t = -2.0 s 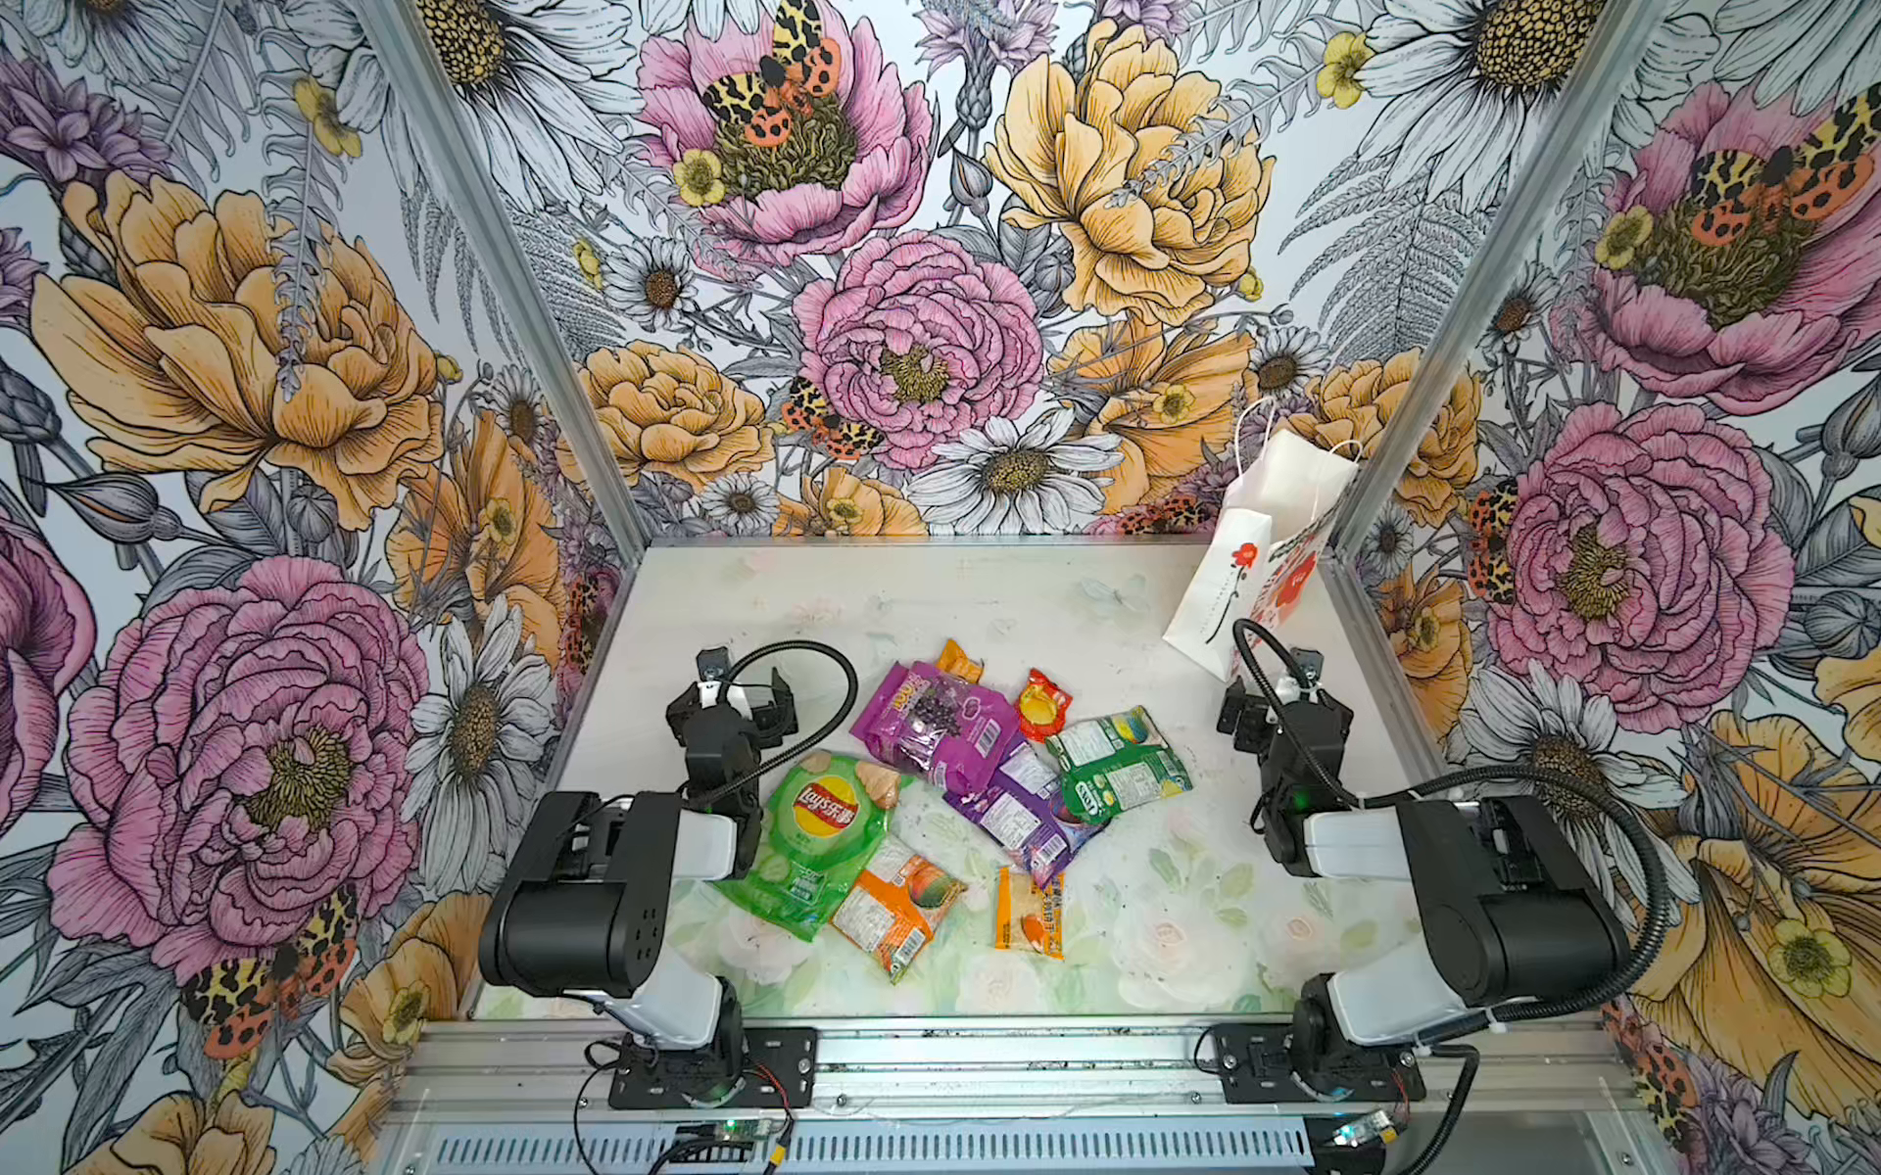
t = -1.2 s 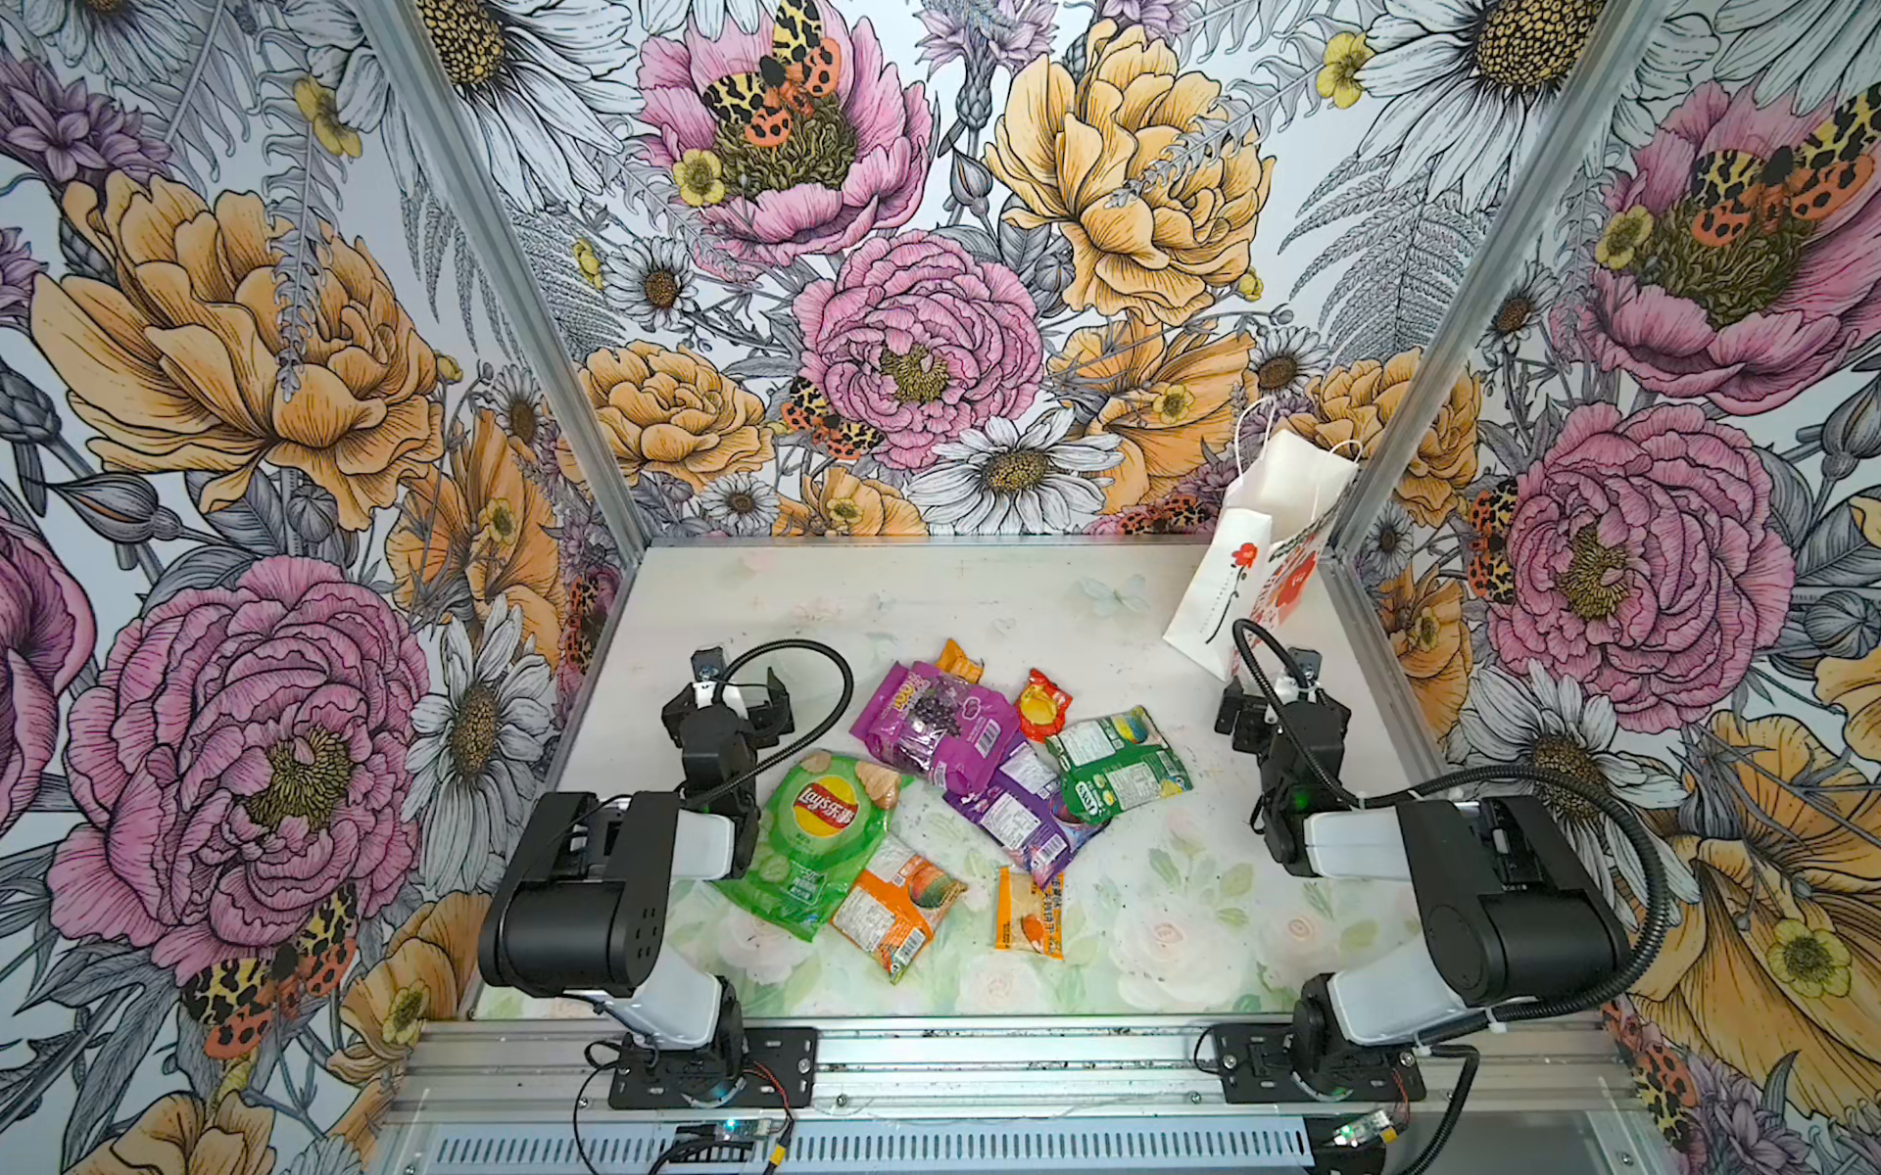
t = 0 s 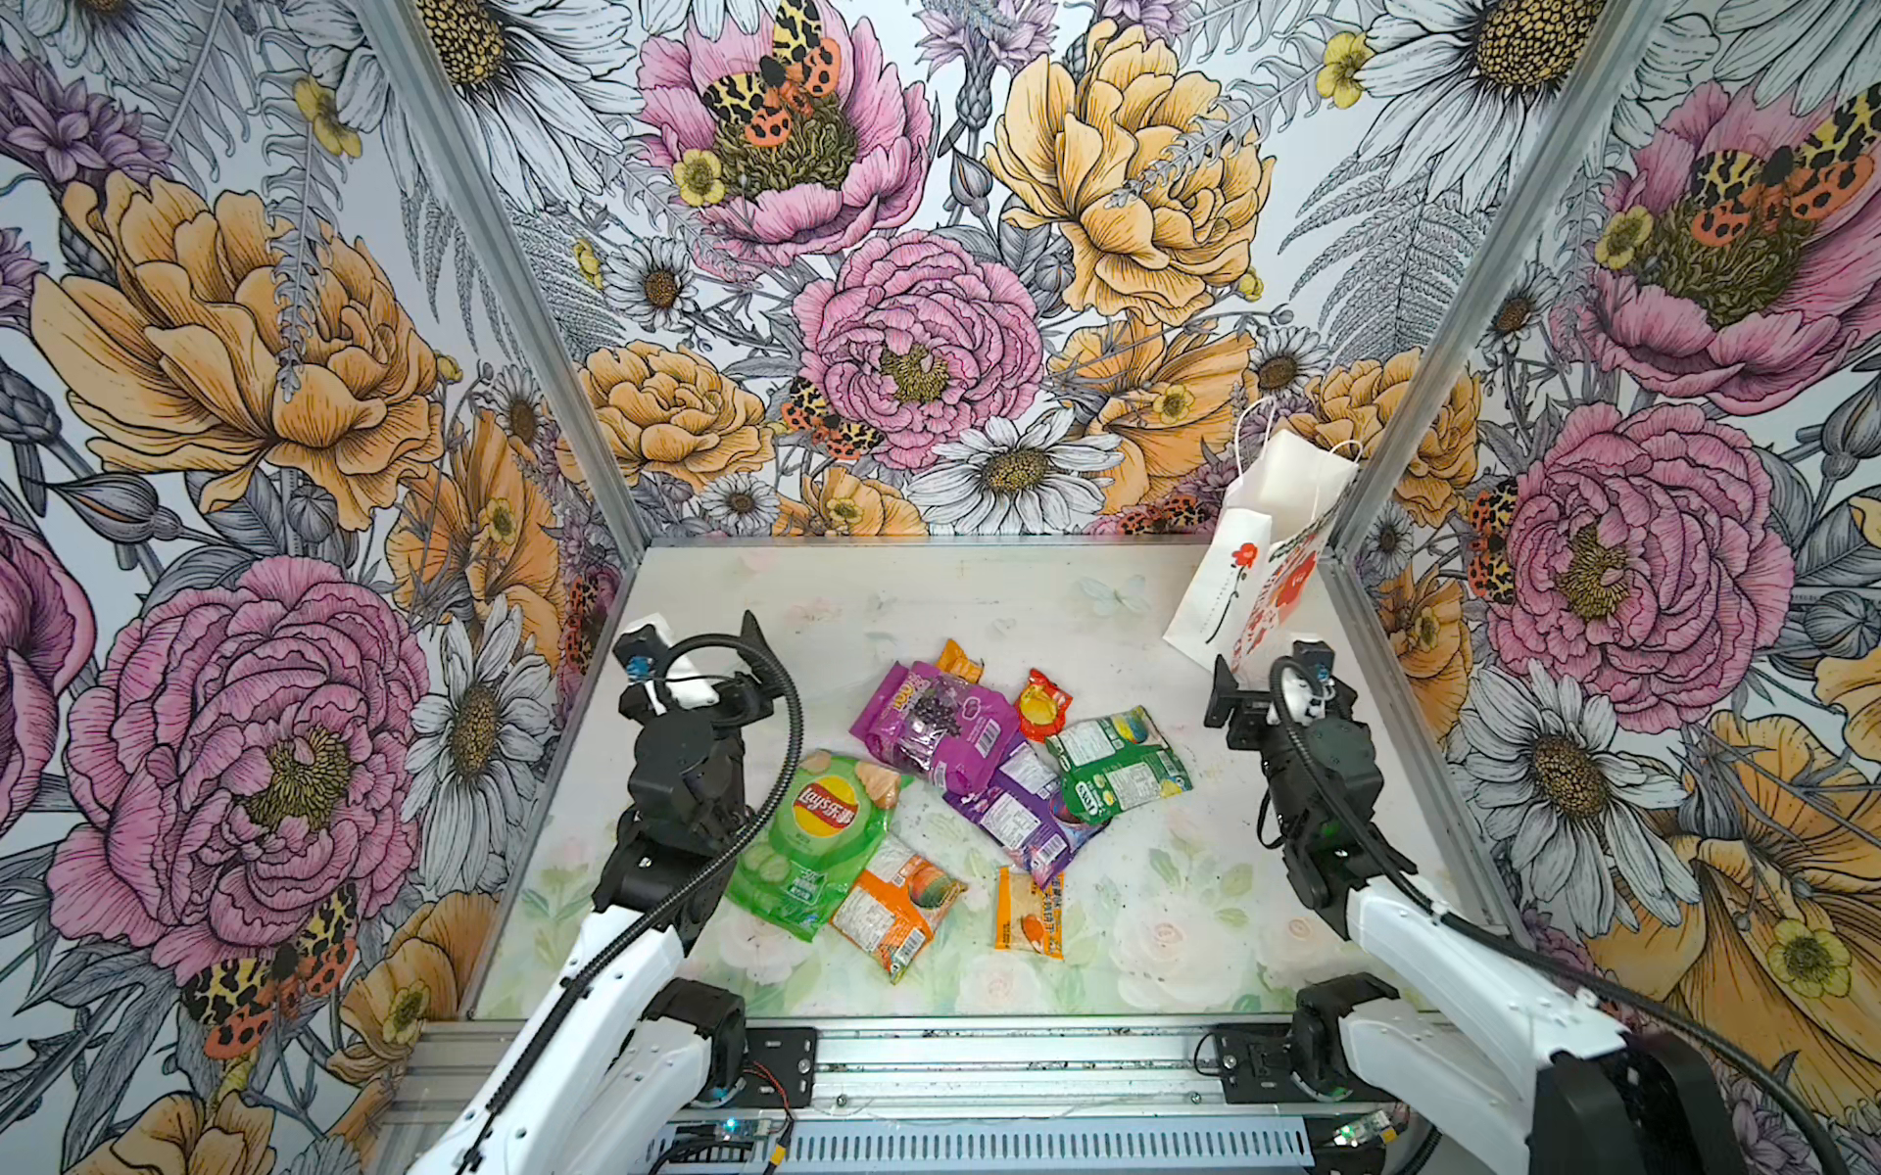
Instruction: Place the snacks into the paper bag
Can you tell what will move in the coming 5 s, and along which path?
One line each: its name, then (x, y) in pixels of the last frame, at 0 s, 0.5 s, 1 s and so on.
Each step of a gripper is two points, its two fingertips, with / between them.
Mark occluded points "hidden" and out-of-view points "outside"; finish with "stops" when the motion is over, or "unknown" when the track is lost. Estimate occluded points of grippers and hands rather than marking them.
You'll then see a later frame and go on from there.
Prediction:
white paper bag with red flower: (1258, 552) (1258, 552) (1258, 552) (1258, 552) (1258, 552) (1262, 556) (1267, 568) (1267, 585) (1255, 641) (1282, 702) (1272, 727)
robot's left gripper: (666, 650)/(749, 618) (675, 748)/(729, 709) (810, 775)/(884, 765) (801, 777)/(875, 773) (808, 785)/(883, 781) (808, 784)/(883, 779) (806, 782)/(881, 778) (805, 782)/(880, 777) (809, 785)/(885, 779) (885, 748)/(960, 748) (867, 746)/(944, 745)
robot's right gripper: (1223, 658)/(1306, 664) (1268, 683)/(1325, 724) (1250, 650)/(1313, 688) (1309, 509)/(1371, 554) (1307, 511)/(1358, 548) (1329, 528)/(1365, 550) (1339, 543)/(1346, 547) (1340, 543)/(1341, 543) (1304, 636)/(1305, 637) (1348, 688)/(1349, 688) (1335, 712)/(1336, 712)

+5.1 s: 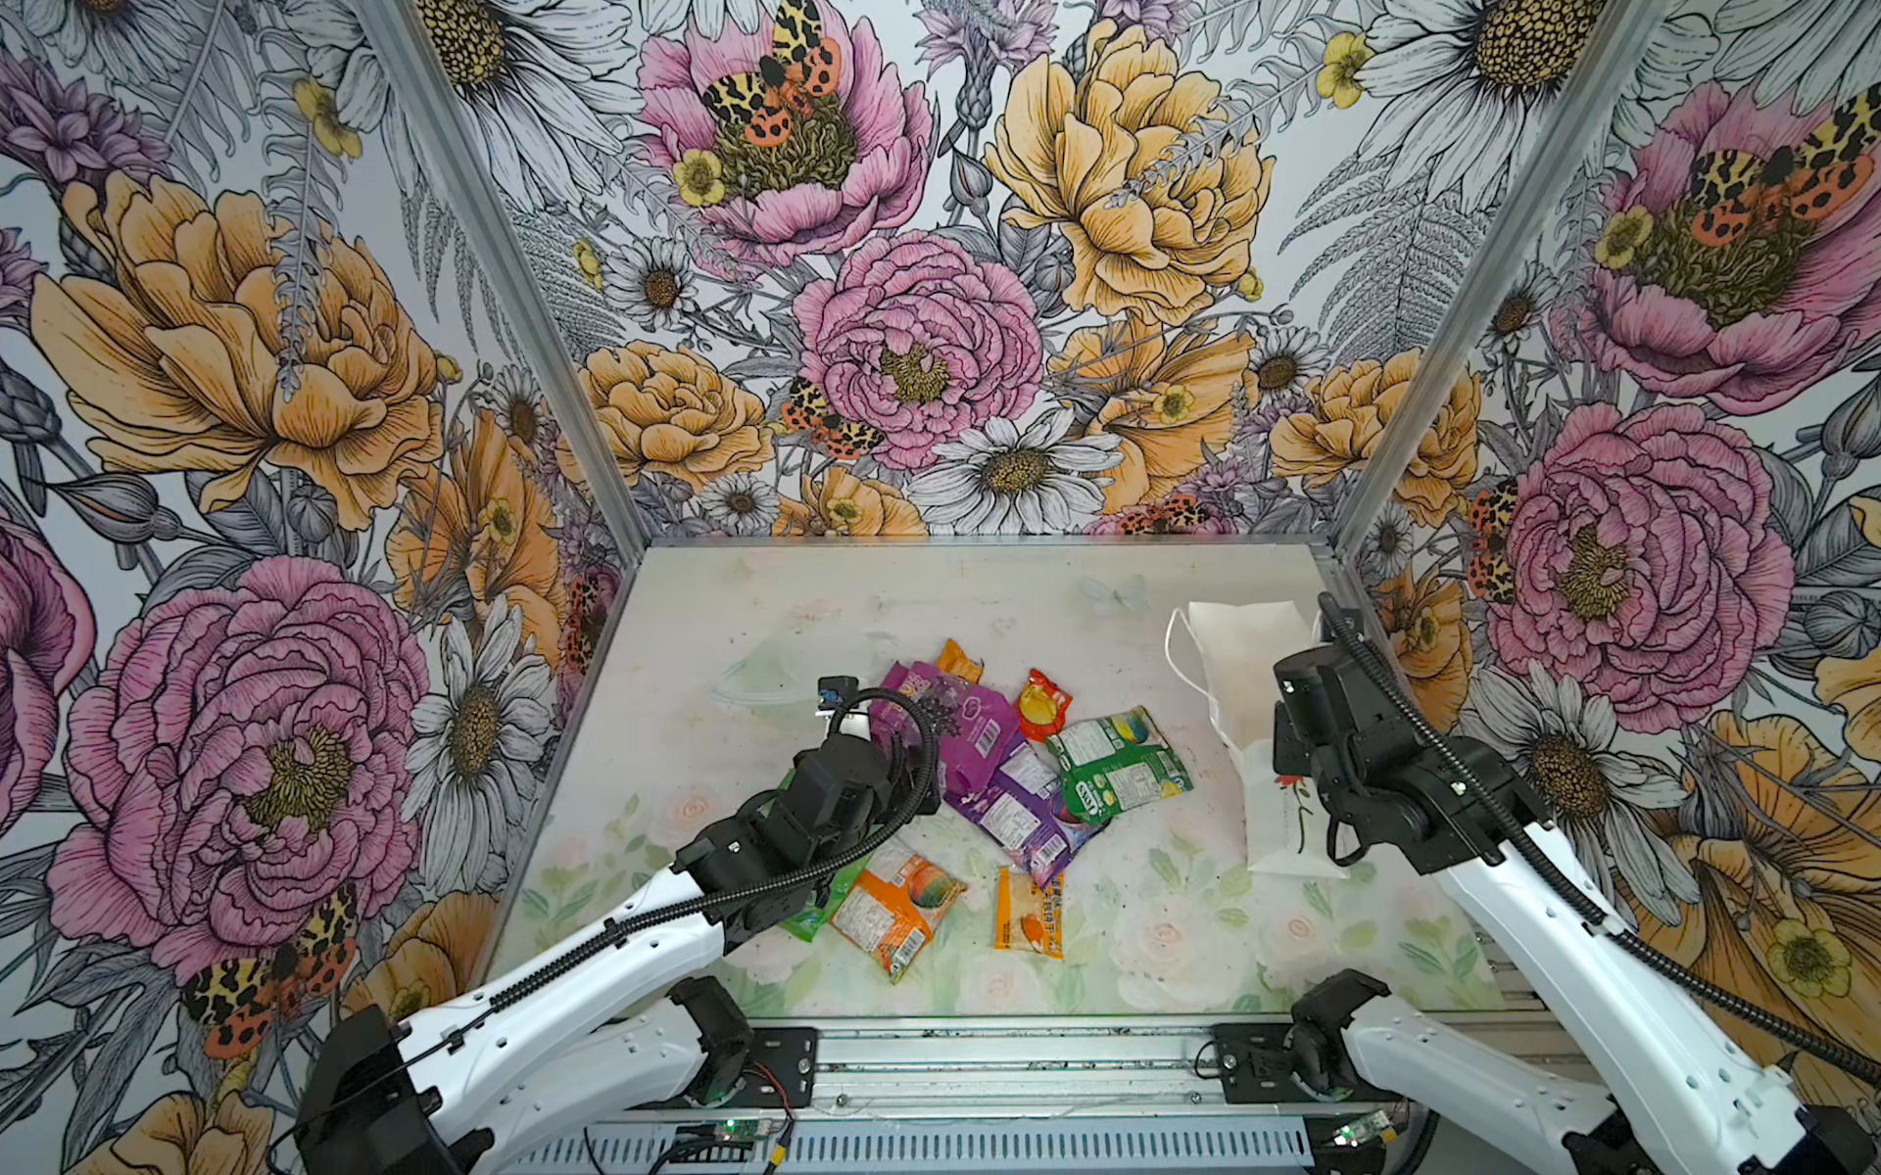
white paper bag with red flower: (1267, 731) (1255, 731) (1249, 732) (1246, 734) (1246, 734) (1246, 734) (1244, 734) (1234, 734) (1217, 732) stops
green Lay's chip bag: (808, 840) (808, 840) (812, 838) (825, 830) (838, 820) (844, 796) (907, 725) (1023, 639) (1077, 588) (1119, 660) (1147, 707)
robot's left gripper: (855, 748)/(933, 745) (742, 799)/(812, 760) (718, 903)/(771, 840) (775, 904)/(827, 857) (799, 887)/(822, 864) (805, 798)/(809, 796) (882, 684)/(885, 684) (1004, 630)/(1007, 632) (1052, 557)/(1055, 559) (1108, 621)/(1111, 623) (1138, 659)/(1141, 661)
robot's right gripper: (1321, 711)/(1323, 711) (1294, 711)/(1295, 711) (1291, 709)/(1292, 710) (1292, 712)/(1293, 712) (1291, 713)/(1292, 713) (1290, 713)/(1291, 713) (1290, 713)/(1291, 714) (1281, 714)/(1282, 715) (1256, 705)/(1257, 705) stops

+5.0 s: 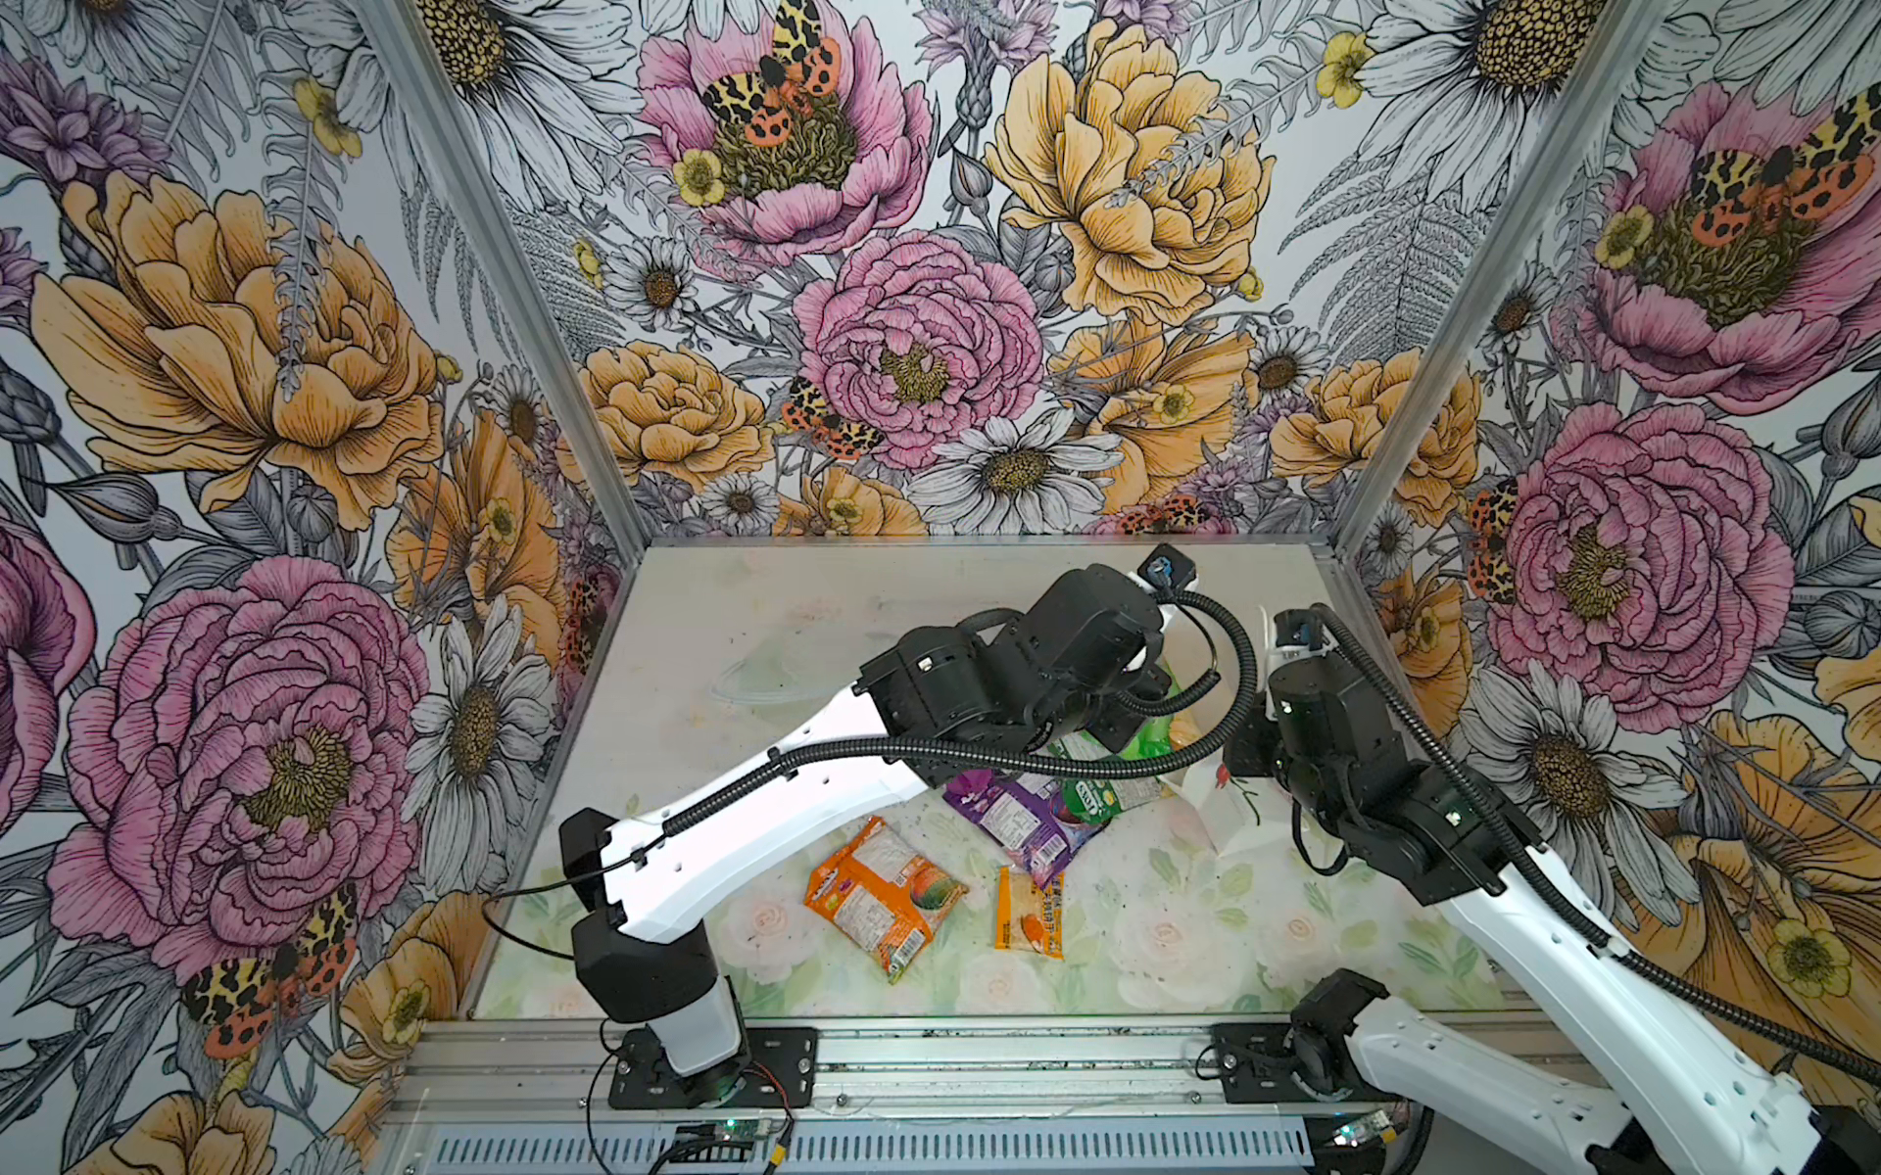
green Lay's chip bag: (1146, 705) (1156, 729) (1149, 756) (1151, 763) (1161, 760) (1173, 753) (1183, 740) (1186, 724) stops
robot's left gripper: (1137, 658)/(1140, 660) (1153, 668)/(1156, 670) (1140, 686)/(1143, 687) (1128, 718)/(1131, 719) (1155, 713)/(1158, 714) (1145, 716)/(1166, 720) (1112, 695)/(1155, 711) (946, 643)/(1005, 656) (796, 684)/(846, 658) (831, 700)/(868, 676) (909, 730)/(937, 714)

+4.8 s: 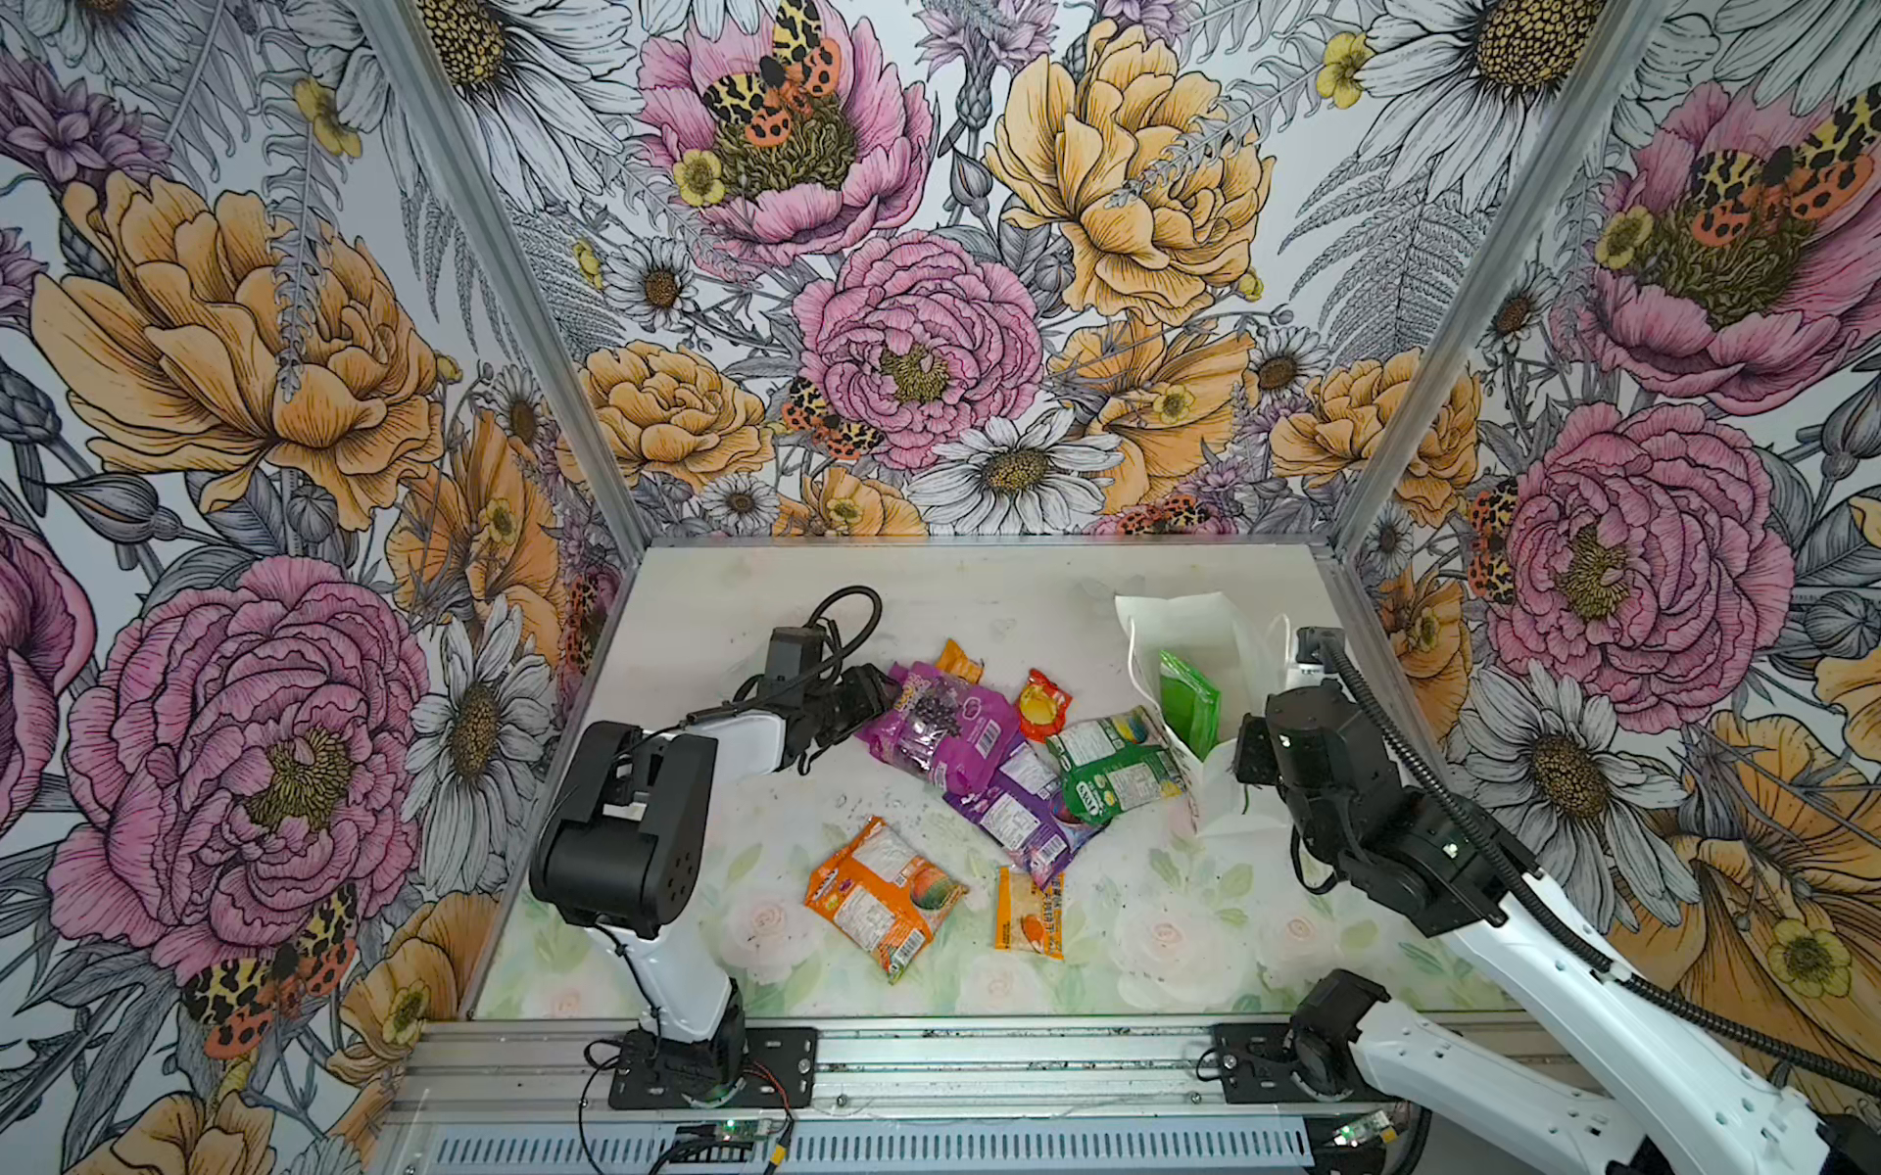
white paper bag with red flower: (1208, 714) (1211, 712) (1213, 711) (1214, 711) (1214, 711) (1207, 711) (1199, 711) (1176, 717) (1149, 720) (1152, 721) (1170, 726)
green Lay's chip bag: (1187, 714) (1193, 708) (1198, 703) (1199, 702) (1199, 702) (1196, 701) (1192, 700) (1167, 720) (1136, 738) stops
magenta grape candy bag: (937, 723) (966, 747) (994, 771) (1002, 775) (998, 775) (966, 762) (929, 744) (911, 679) (942, 616) (1070, 617) (1137, 643)
dark purple snack packet: (1023, 811) (1055, 829) (1087, 848) stops
robot's left gripper: (873, 710)/(903, 691) (938, 779)/(967, 764) (905, 768)/(929, 752) (935, 786)/(948, 778) (943, 780)/(944, 780) (934, 757)/(934, 757) (922, 722)/(922, 722) (913, 644)/(914, 644) (951, 566)/(952, 566) (1074, 577)/(1075, 577) (1159, 612)/(1159, 612)
robot's right gripper: (1271, 701)/(1272, 701) (1270, 701)/(1271, 701) (1269, 702)/(1271, 702) (1270, 703)/(1271, 703) (1269, 703)/(1270, 703) (1270, 703)/(1271, 703) (1261, 705)/(1262, 705) (1215, 694)/(1216, 694) stops

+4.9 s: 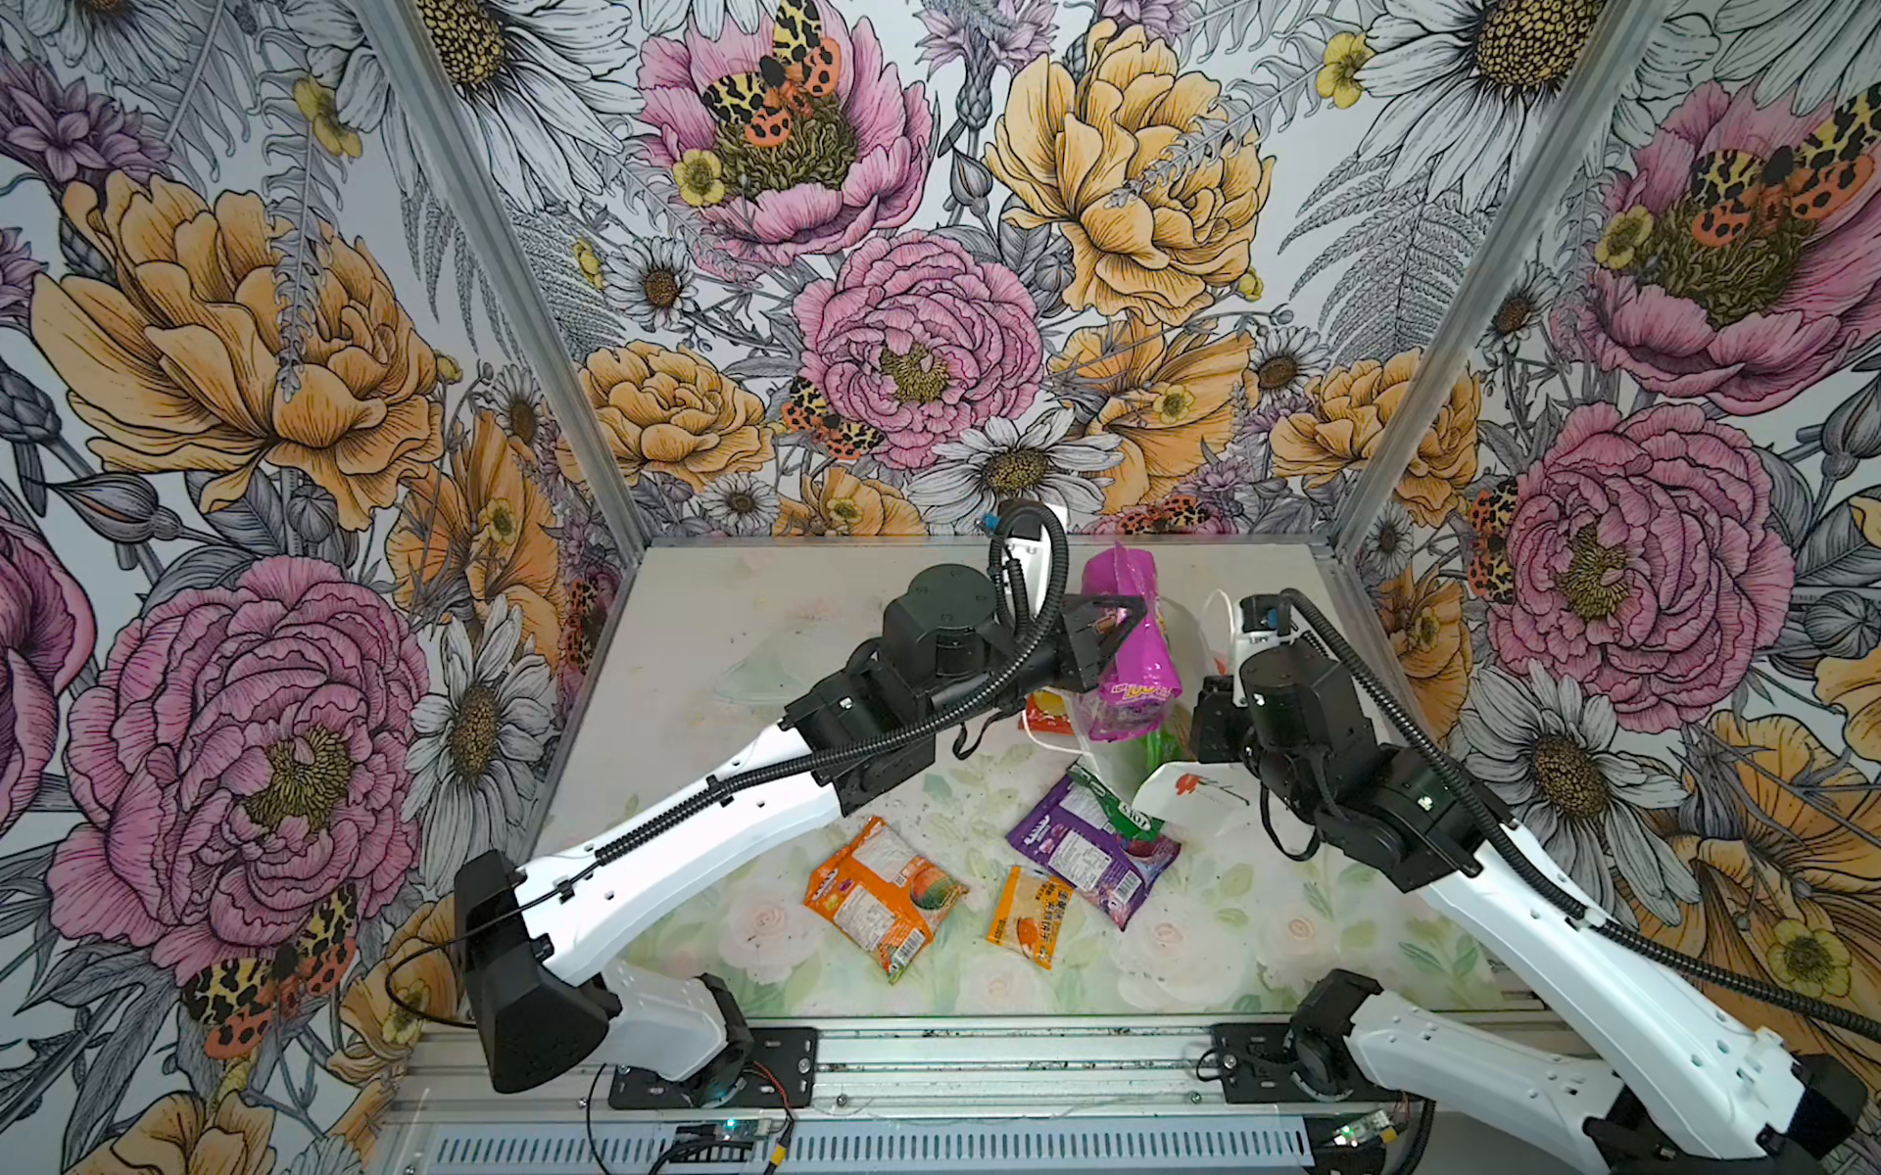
white paper bag with red flower: (1164, 726) (1192, 730) (1219, 733) (1246, 734) (1274, 734) (1293, 740) (1299, 743) (1283, 743) (1265, 743) stops
green Lay's chip bag: (1143, 749) hidden hidden hidden hidden hidden hidden (1296, 726) (1287, 727) stops
magenta grape candy bag: (1129, 640) (1168, 654) (1202, 662) (1234, 667) (1252, 645) (1290, 653) (1294, 661) (1267, 691) (1237, 715) stops
robot's left gripper: (1144, 607)/(1145, 607) (1186, 618)/(1187, 618) (1225, 628)/(1226, 628) (1256, 627)/(1257, 627) (1271, 593)/(1272, 592) (1330, 623)/(1331, 623) (1317, 648)/(1318, 648) (1301, 662)/(1302, 662) (1256, 680)/(1287, 688) (1203, 656)/(1250, 670) (970, 650)/(1030, 661)
robot's right gripper: (1207, 684)/(1208, 684) (1218, 685)/(1219, 685) (1252, 685)/(1253, 685) (1285, 689)/(1285, 690) (1323, 694)/(1324, 695) (1342, 702)/(1343, 703) (1357, 711)/(1358, 711) (1347, 707)/(1348, 707) (1317, 702)/(1318, 703) stops

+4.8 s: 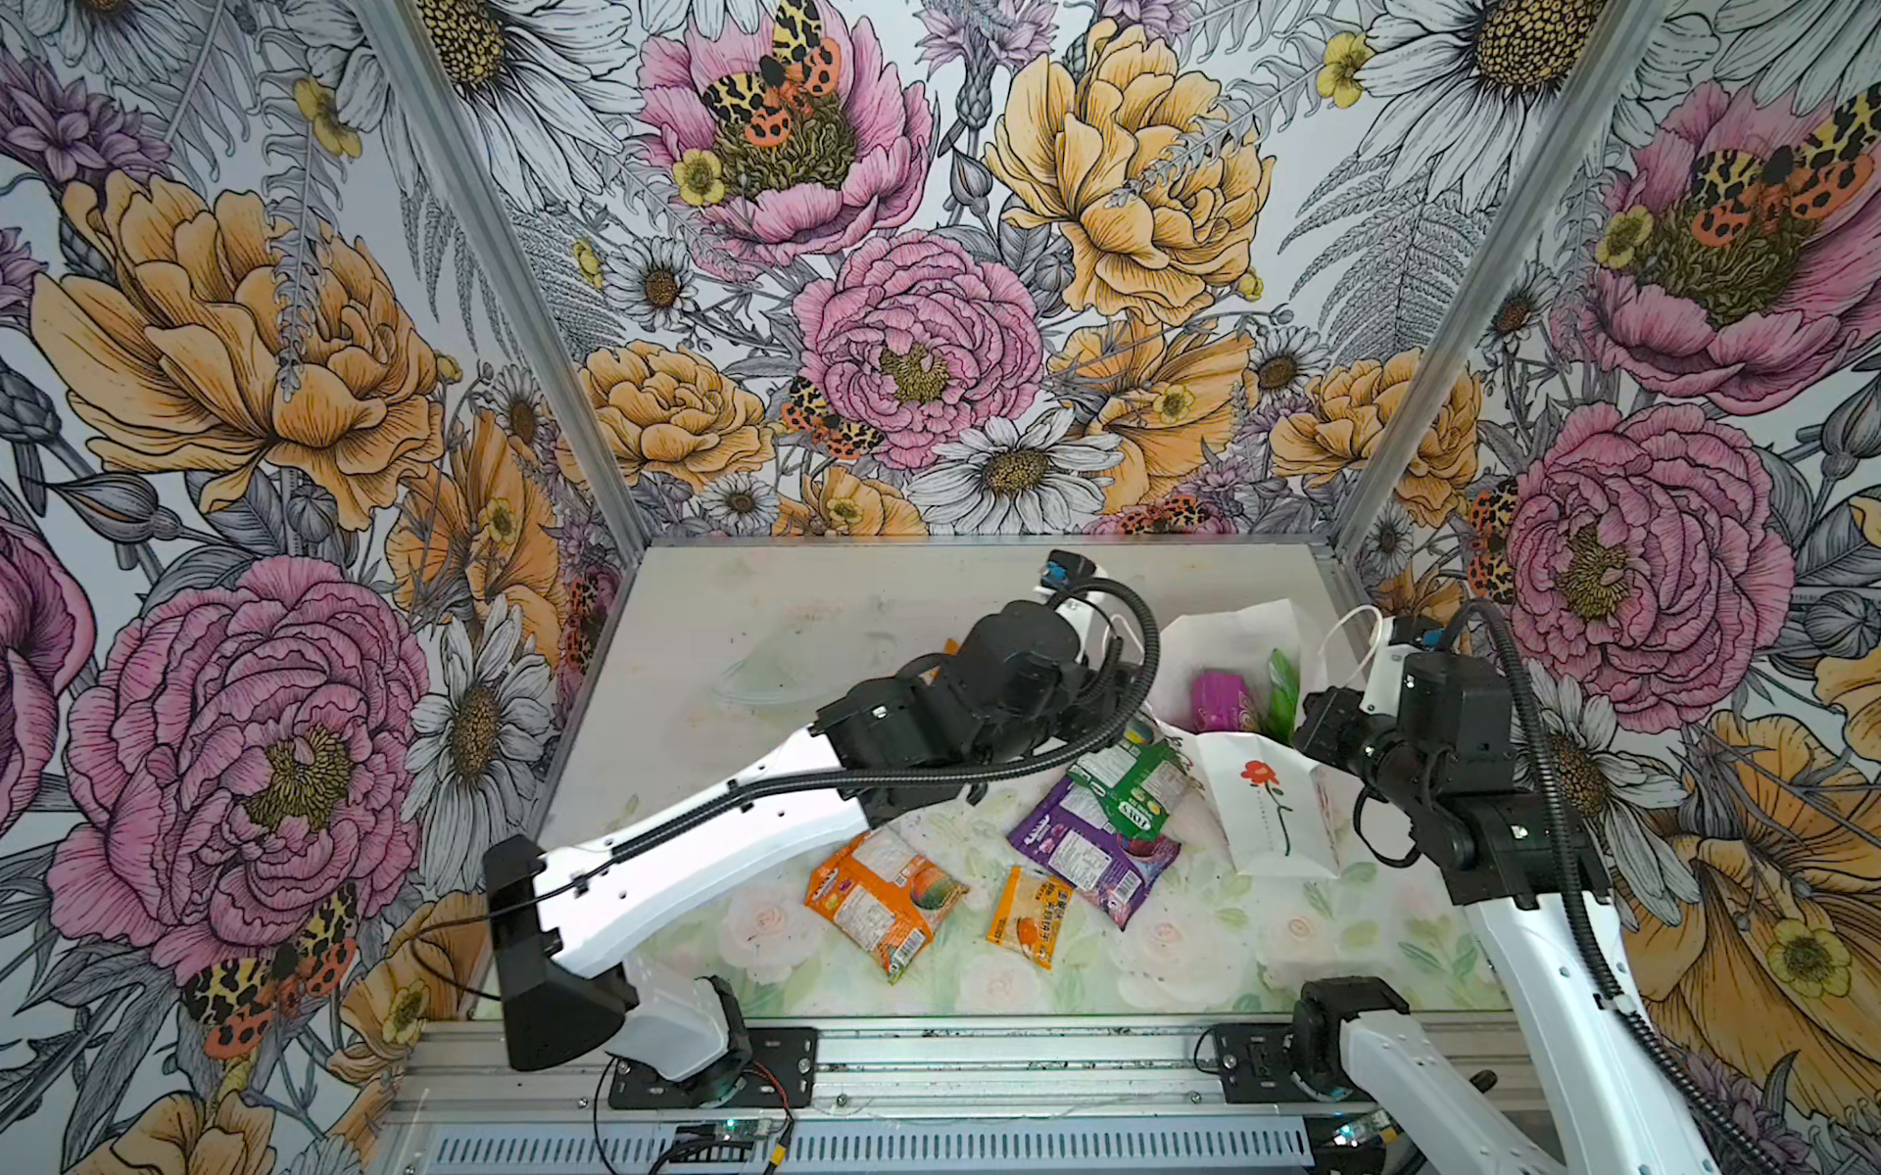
large orange snack packet: (885, 896) (886, 897) (887, 898) (895, 883) (913, 849) (921, 837) (929, 825) (929, 825) (930, 823) (909, 811) (885, 767)
robot's left gripper: (1085, 656)/(1141, 674) (870, 723)/(930, 720) (836, 863)/(899, 849) (847, 939)/(919, 922) (936, 897)/(1003, 882) (880, 833)/(939, 810) (836, 866)/(879, 837) (877, 855)/(901, 841) (889, 844)/(897, 840) (882, 819)/(882, 818) (863, 780)/(864, 780)
robot's right gripper: (1310, 700)/(1311, 701) (1311, 705)/(1312, 705) (1312, 707)/(1313, 708) (1312, 707)/(1313, 708) (1314, 709)/(1314, 710) (1315, 711)/(1316, 711) (1315, 711)/(1316, 711) (1315, 711)/(1316, 711) (1315, 711)/(1316, 711) (1311, 708)/(1311, 709) (1258, 699)/(1259, 699)

